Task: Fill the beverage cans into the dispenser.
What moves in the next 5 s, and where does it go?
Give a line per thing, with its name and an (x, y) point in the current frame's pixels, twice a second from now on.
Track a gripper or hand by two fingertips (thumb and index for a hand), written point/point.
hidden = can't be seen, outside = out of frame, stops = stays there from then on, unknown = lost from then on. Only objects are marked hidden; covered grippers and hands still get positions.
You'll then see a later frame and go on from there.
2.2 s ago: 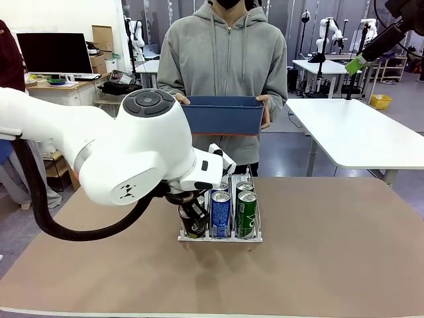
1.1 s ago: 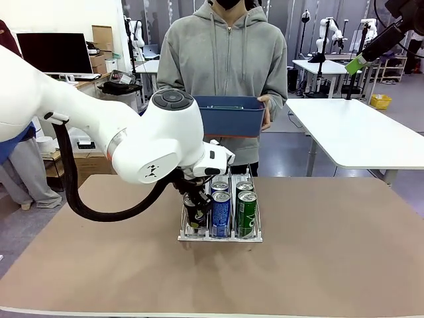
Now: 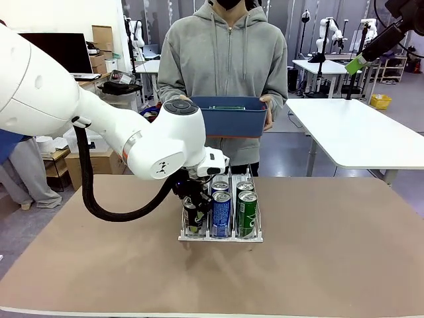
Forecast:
green cider can: (227, 111) (227, 111) (227, 111) (227, 111) (227, 111) (228, 111) (228, 111) hidden hidden (237, 87) (248, 66)
hand on the left: (192, 103)/(185, 120) outside outside outside outside (192, 105)/(185, 129) (192, 106)/(185, 130) (193, 104)/(186, 127) (193, 101)/(187, 125) (193, 102)/(187, 125) (189, 102)/(181, 125)
hand on the right: (260, 99)/(267, 124) (260, 99)/(267, 124) (260, 99)/(266, 124) (259, 99)/(266, 124) (259, 99)/(266, 124) (260, 100)/(267, 124) (259, 100)/(266, 125) (248, 100)/(254, 118) (233, 100)/(239, 110) (234, 93)/(235, 101) (249, 65)/(243, 72)
robot's left gripper: (200, 215)/(187, 205) (208, 209)/(187, 195) (203, 199)/(180, 184) (203, 201)/(179, 185) (204, 200)/(181, 185) (195, 183)/(175, 170) (155, 109)/(141, 99) (130, 29)/(115, 28) (128, 31)/(113, 30) (125, 25)/(109, 24) (125, 25)/(109, 24)

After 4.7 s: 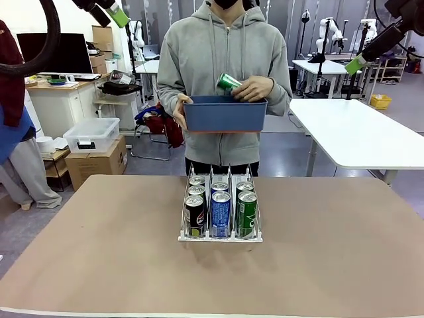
green cider can: (237, 87) (255, 52) (274, 73) (290, 91) (295, 95) (302, 93) (309, 93) stops
blue Pocari Sweat can: hidden hidden hidden hidden (193, 121) hidden (220, 115) stops
blue plastic bin: (225, 114) (218, 114) (203, 114) (189, 113) (183, 124) (200, 114) (216, 117) (219, 119) stops
hand on the left: (193, 103)/(186, 125) (186, 102)/(178, 125) (172, 101)/(163, 123) (160, 100)/(149, 122) (153, 109)/(141, 131) (170, 101)/(161, 124) (185, 105)/(176, 128) (187, 105)/(178, 129) stops
hand on the right: (236, 87)/(232, 93) (257, 51)/(250, 58) (270, 70)/(277, 80) (279, 85)/(298, 99) (284, 90)/(305, 105) (290, 88)/(311, 103) (298, 87)/(318, 104) stops

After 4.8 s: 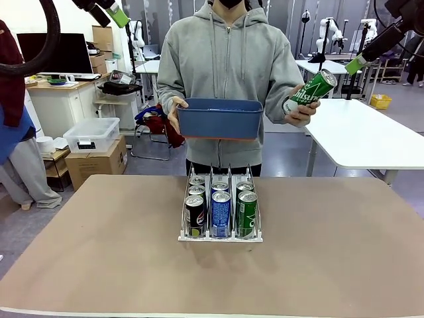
blue plastic bin: (220, 119) (220, 119) (220, 119) (220, 119) (219, 119) (219, 119) (218, 120) (218, 120) (213, 120) (208, 120) (203, 121)
hand on the left: (187, 106)/(180, 129) (187, 106)/(180, 129) (187, 105)/(180, 129) (187, 105)/(180, 129) (187, 106)/(179, 130) (187, 107)/(178, 130) (186, 107)/(178, 130) (185, 107)/(177, 131) (181, 106)/(172, 130) (176, 106)/(167, 129) (171, 107)/(161, 131)
hand on the right: (299, 86)/(319, 103) (299, 85)/(319, 102) (299, 84)/(319, 101) (299, 83)/(319, 100) (298, 83)/(318, 100) (297, 83)/(317, 99) (296, 83)/(317, 99) (296, 81)/(317, 98) (294, 79)/(320, 101) (293, 77)/(323, 104) (302, 83)/(331, 114)
robot's right gripper: (360, 61)/(348, 70) (349, 66)/(339, 74) (337, 66)/(327, 73) (330, 72)/(322, 77) (324, 77)/(316, 82) (319, 80)/(312, 85) (315, 84)/(309, 88) stops

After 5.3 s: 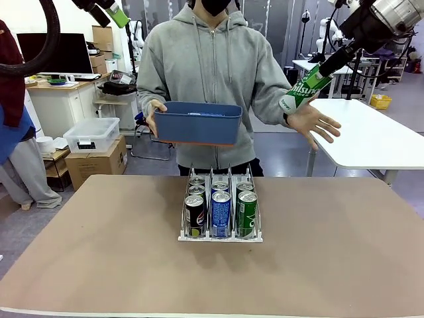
green cider can: (305, 90) (305, 90) (306, 103) (310, 135) (296, 166) (293, 171) (291, 175) (280, 186) (266, 205) (258, 216) (257, 217)
blue Pocari Sweat can: (206, 119) (216, 115) hidden hidden (234, 113) stops
blue plastic bin: (199, 123) (209, 119) (225, 113) (230, 114) stops
hand on the left: (166, 110)/(156, 134) (178, 105)/(168, 129) (192, 100)/(185, 126) (198, 102)/(191, 127) stops
hand on the right: (317, 95)/(341, 126) (256, 103)/(252, 133) (263, 96)/(265, 126) (267, 98)/(271, 126) stops
robot's right gripper: (314, 83)/(309, 85) (314, 83)/(309, 85) (315, 95)/(309, 98) (320, 126)/(312, 131) (302, 158)/(291, 168) (303, 160)/(293, 169) (302, 161)/(292, 170) (289, 175)/(273, 184) (277, 192)/(261, 201) (269, 204)/(254, 213) (267, 208)/(252, 217)

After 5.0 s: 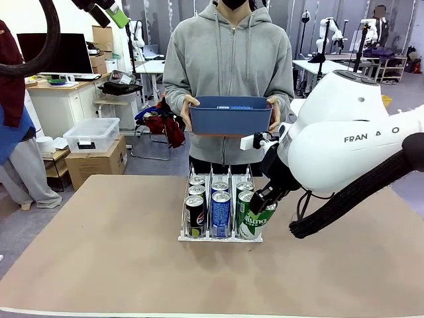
green cider can: (257, 217) (257, 215) (254, 208) (251, 205) (248, 210) (246, 215) stops
green cider can: (246, 215) (246, 214) (247, 208) (247, 201) stops
green cider can: (244, 202) (244, 202) (244, 198) (244, 193) stops
robot's right gripper: (267, 208)/(252, 217) (268, 207)/(253, 215) (262, 201)/(247, 207) (261, 193)/(246, 199) (258, 202)/(243, 208) (259, 196)/(240, 203) (264, 185)/(240, 193) (264, 186)/(240, 194) (260, 183)/(236, 189) (268, 149)/(247, 152) (304, 109)/(286, 104)

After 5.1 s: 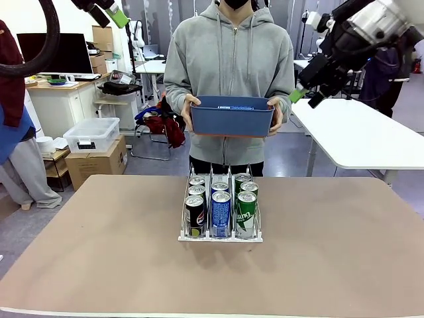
blue Pocari Sweat can: (236, 112) hidden hidden hidden hidden hidden (207, 64) (183, 66) (163, 75) (149, 81) (153, 79)
blue plastic bin: (232, 117) (232, 116) (231, 116) (230, 116) (229, 116) (229, 116) (230, 114) (227, 113) stops
hand on the left: (201, 103)/(193, 129) (200, 101)/(193, 129) (207, 101)/(199, 124) (218, 103)/(210, 117) (223, 99)/(216, 107) (219, 87)/(216, 94) (206, 73)/(208, 79) (186, 72)/(182, 81) (173, 76)/(159, 88) (163, 79)/(141, 94) (168, 79)/(145, 91)
hand on the right: (268, 103)/(272, 130) (267, 104)/(271, 130) (266, 103)/(270, 129) (265, 102)/(269, 128) (264, 101)/(269, 128) (264, 103)/(268, 129) (265, 104)/(268, 130) (263, 102)/(266, 128) (260, 100)/(263, 126) (258, 99)/(262, 125) (261, 103)/(264, 128)
robot's right gripper: (309, 106)/(291, 100) (329, 75)/(313, 65) (329, 74)/(313, 63) (335, 42)/(319, 32) (343, 13)/(329, 2) stops

